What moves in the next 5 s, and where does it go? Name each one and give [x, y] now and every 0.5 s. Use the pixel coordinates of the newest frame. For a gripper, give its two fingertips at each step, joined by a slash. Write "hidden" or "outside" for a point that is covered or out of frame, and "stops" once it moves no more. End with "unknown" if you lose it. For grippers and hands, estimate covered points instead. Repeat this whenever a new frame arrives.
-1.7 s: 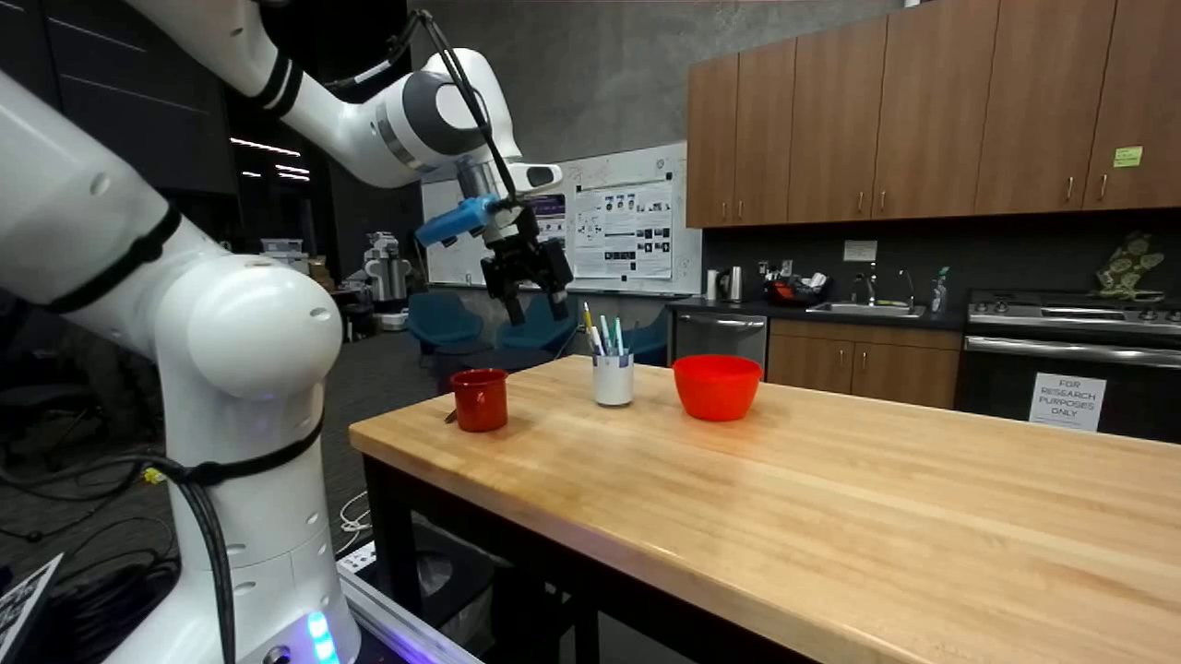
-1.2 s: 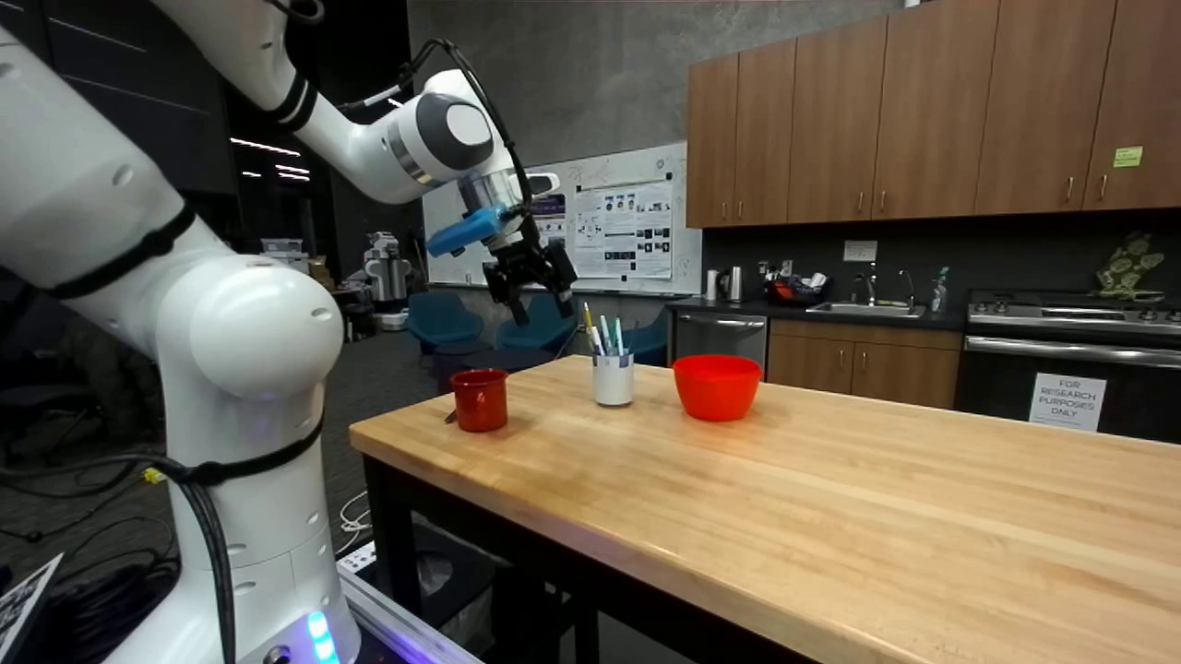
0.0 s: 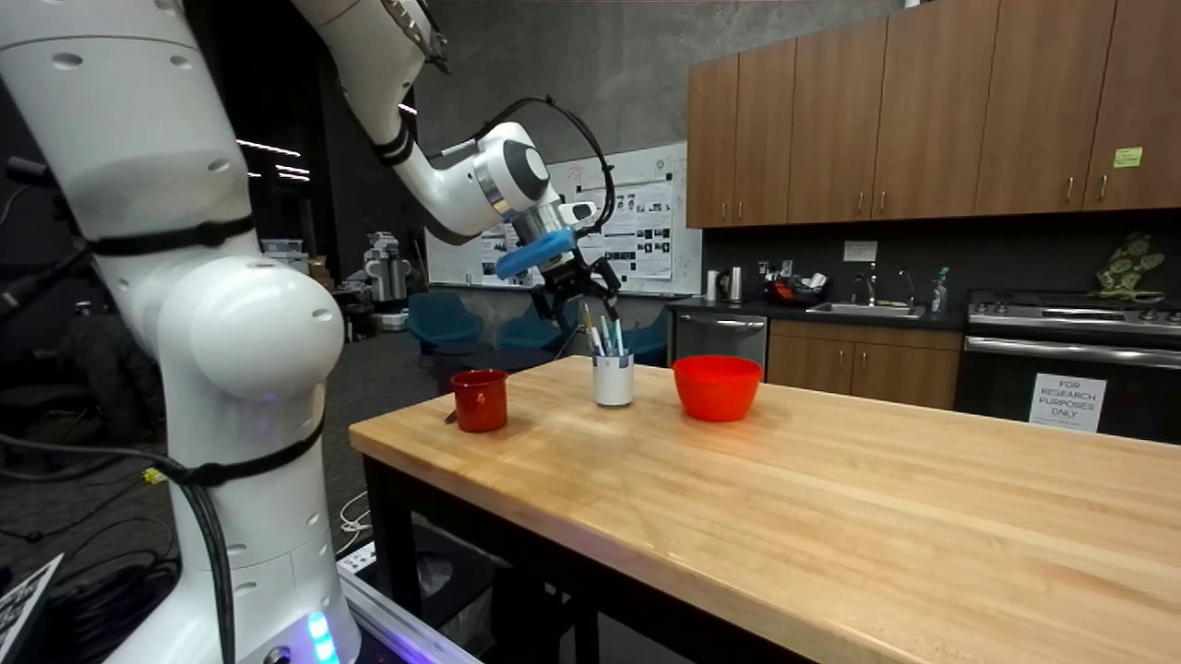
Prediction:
green-capped marker: [609, 352] [610, 352] [609, 349] [598, 325] [587, 301] [527, 284] [490, 313] [484, 352] [471, 388] stops
gripper: [614, 321]/[571, 336] [622, 337]/[599, 344] [609, 347]/[601, 349] [600, 320]/[593, 322] [580, 278]/[573, 280] [521, 258]/[513, 259] [487, 293]/[479, 294] [488, 329]/[480, 330] [507, 333]/[479, 335] [562, 297]/[515, 309] [591, 308]/[546, 321]

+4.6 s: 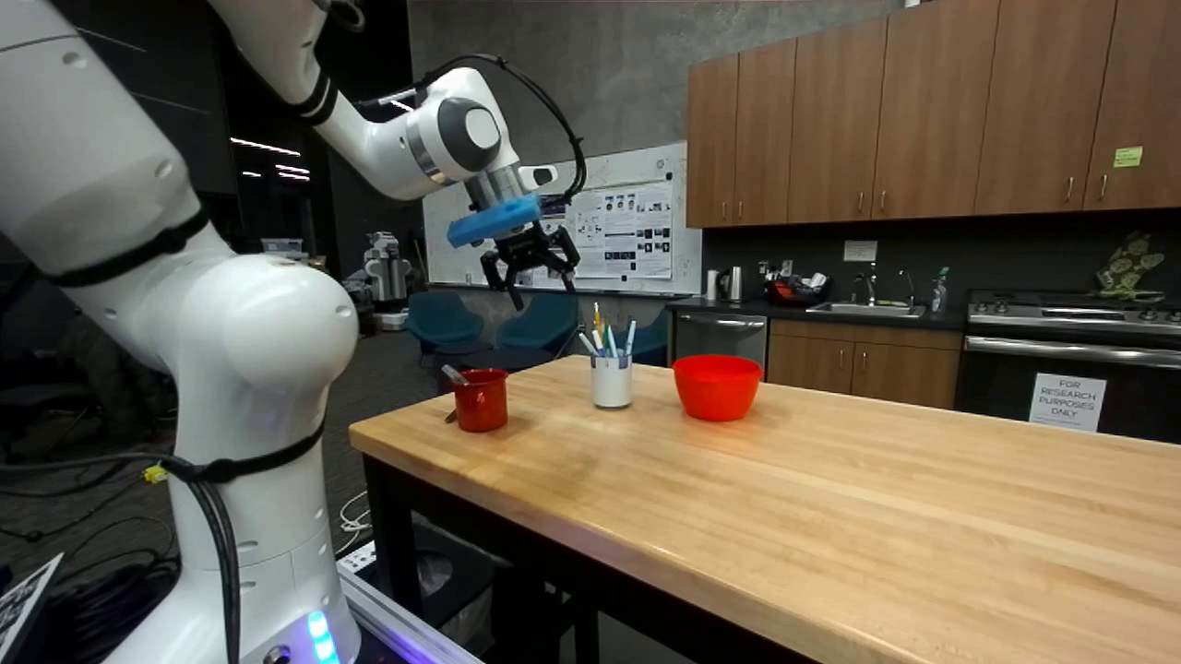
yellow pencil: [602, 343] [602, 343] [602, 343] [602, 344] [610, 347] [607, 337] [595, 315] [584, 294] [546, 290] [516, 311] [485, 332]
blue-capped marker: [605, 363] [605, 363] [605, 363] [606, 363] [616, 359] [612, 345] [602, 319] [591, 293] [552, 284] [524, 310] [496, 336]
blue-capped marker: [600, 361] [600, 361] [600, 361] [602, 361] [610, 359] [605, 345] [593, 320] [582, 295] [546, 285] [517, 306] [487, 326]
gripper: [570, 296]/[523, 309] [595, 311]/[550, 325] [620, 322]/[576, 337] [628, 342]/[598, 351] [618, 347]/[604, 352] [617, 330]/[603, 335] [611, 301]/[597, 307] [595, 273]/[582, 278] [553, 271]/[539, 274] [512, 292]/[498, 293] [498, 313]/[483, 315]

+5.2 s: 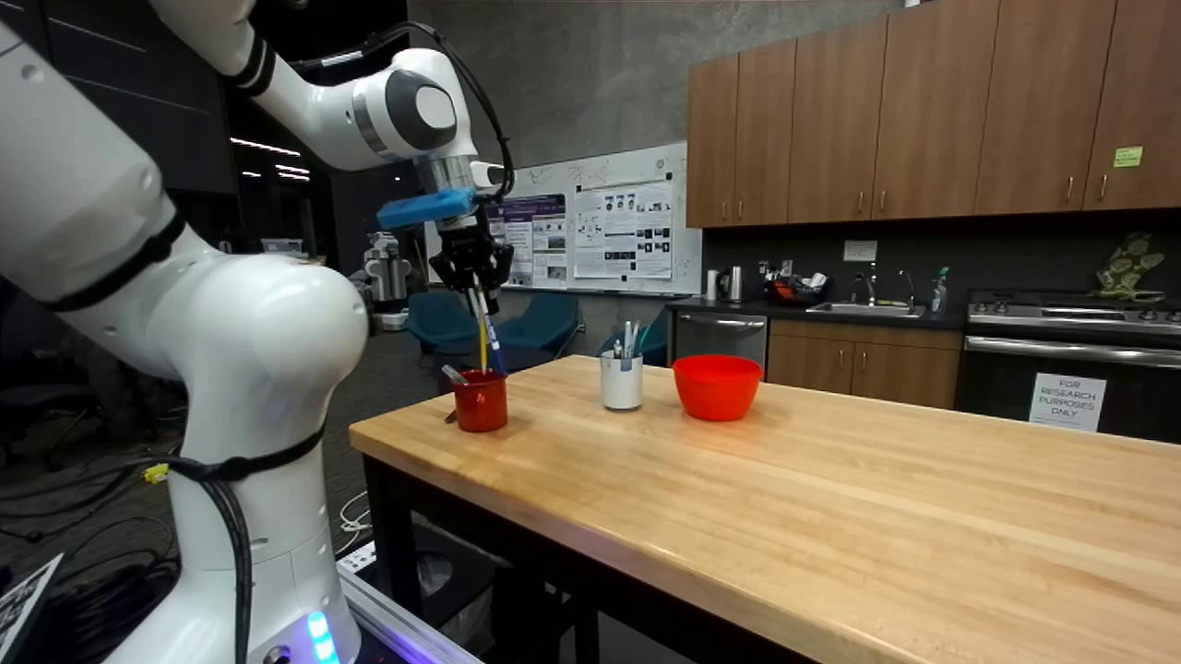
yellow pencil: [482, 334] [473, 335] [478, 345] [491, 371] stops
blue-capped marker: [493, 336] [484, 335] [487, 347] [485, 393] stops
blue-capped marker: [484, 326] [475, 329] [480, 341] [471, 343] [482, 395] stops
gripper: [494, 315]/[479, 316] [485, 317]/[469, 318] [489, 327]/[473, 328] [503, 320]/[466, 324] [525, 309]/[477, 315] [532, 308]/[485, 313] [538, 325]/[491, 329] [533, 344]/[486, 347] [524, 351]/[477, 355] [518, 359]/[486, 361] [507, 360]/[502, 361]

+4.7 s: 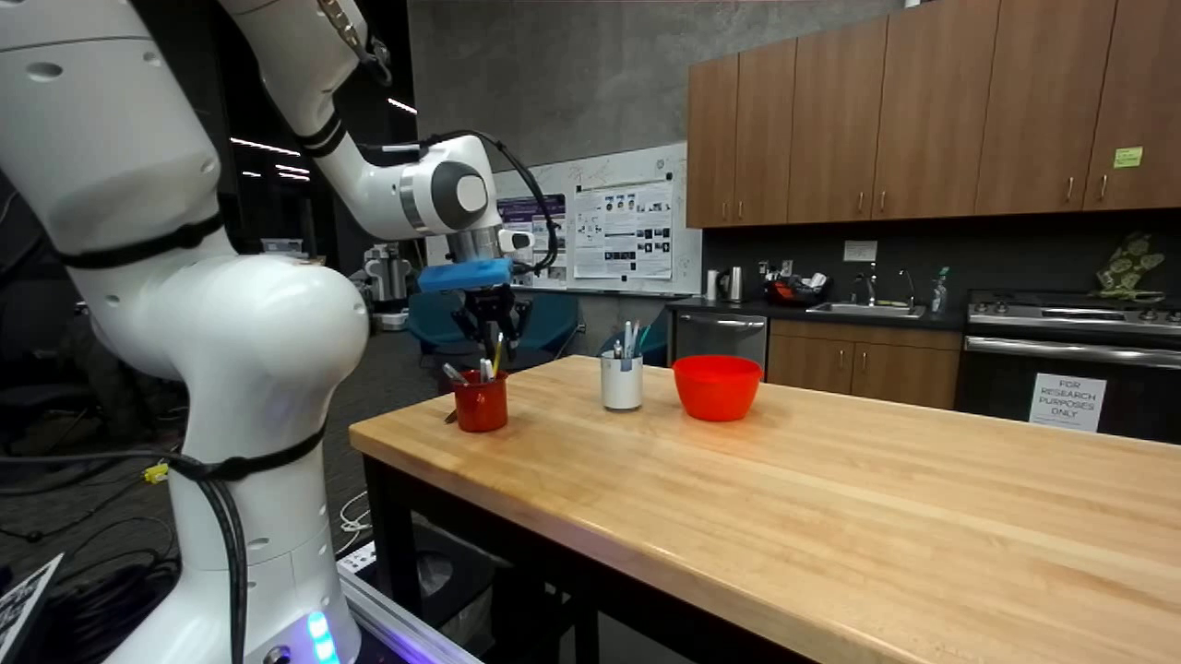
gripper: [513, 360]/[493, 362] [508, 361]/[504, 361] [513, 351]/[508, 351] [525, 343]/[507, 341] [541, 333]/[499, 328] [575, 302]/[529, 299] [620, 296]/[578, 302] [638, 298]/[594, 312] [644, 301]/[599, 318] [658, 312]/[611, 330] [659, 326]/[614, 342]

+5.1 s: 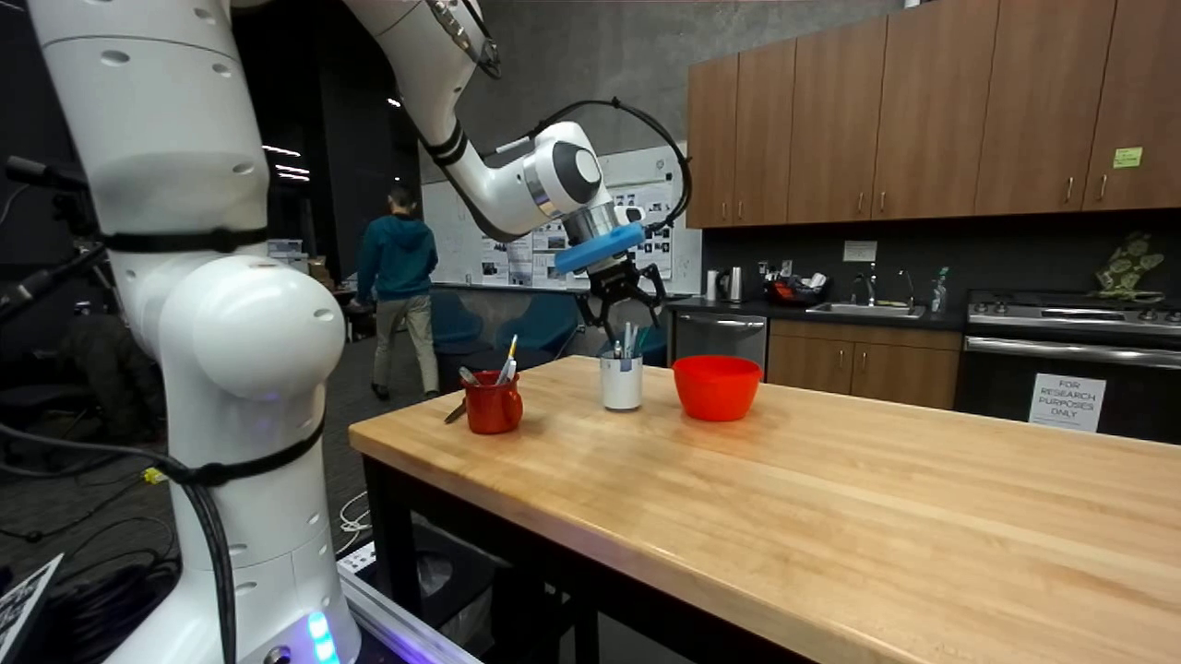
blue-capped marker: [626, 360] [626, 359] [629, 343] [624, 320] [601, 301] [551, 294] [521, 322] [504, 337] [501, 334] [488, 325] [480, 347]
gripper: [657, 329]/[615, 344] [643, 340]/[629, 344] [628, 327]/[623, 329] [626, 308]/[620, 310] [597, 273]/[590, 275] [549, 264]/[543, 265] [517, 297]/[511, 297] [504, 313]/[497, 313] [501, 312]/[495, 312] [489, 301]/[483, 302] [480, 322]/[473, 322]

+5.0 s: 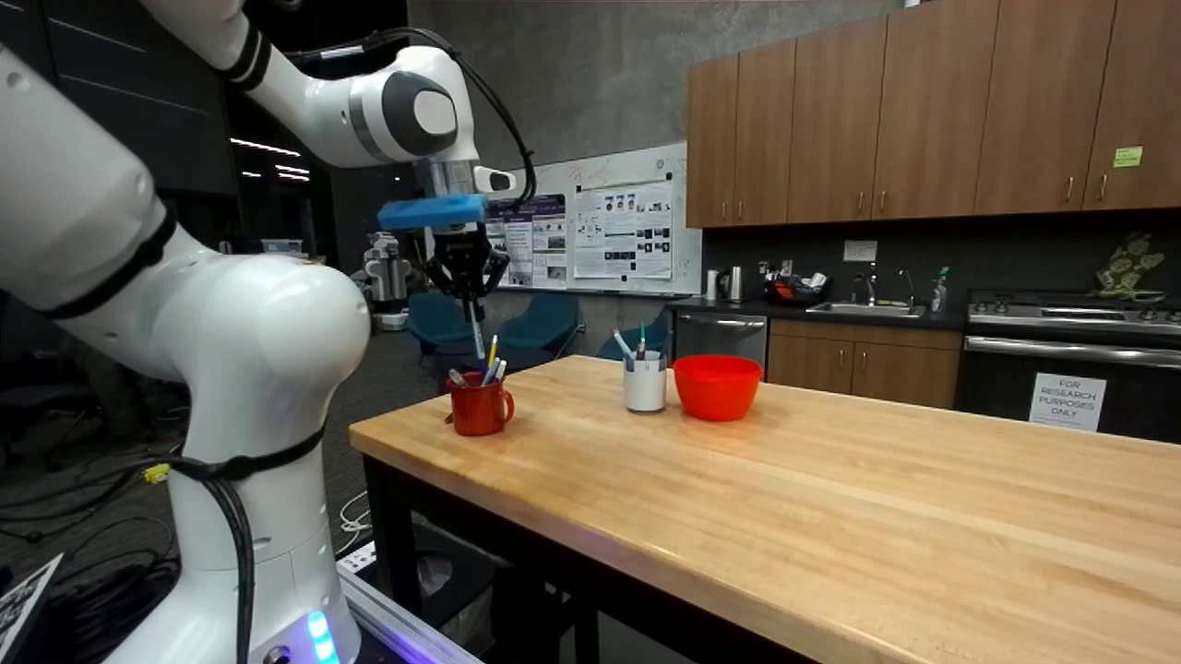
blue-capped marker: [480, 347] [449, 378] stops
teal-capped marker: [637, 361] [637, 361] [637, 361] [637, 361] [637, 361] [637, 361] [635, 356] [632, 338] [618, 333] [566, 381] [551, 402]
red-capped marker: [637, 363] [637, 363] [637, 363] [637, 363] [637, 363] [637, 363] [635, 356] [632, 338] [618, 320] [576, 310] [533, 318]
gripper: [480, 322]/[473, 322] [507, 325]/[476, 326] [569, 296]/[520, 301] [616, 299]/[569, 306] [629, 314]/[584, 322] [625, 333]/[604, 337] [622, 332]/[617, 333] [622, 311]/[617, 312] [606, 287]/[601, 288] [568, 277]/[563, 278] [525, 280]/[520, 281]

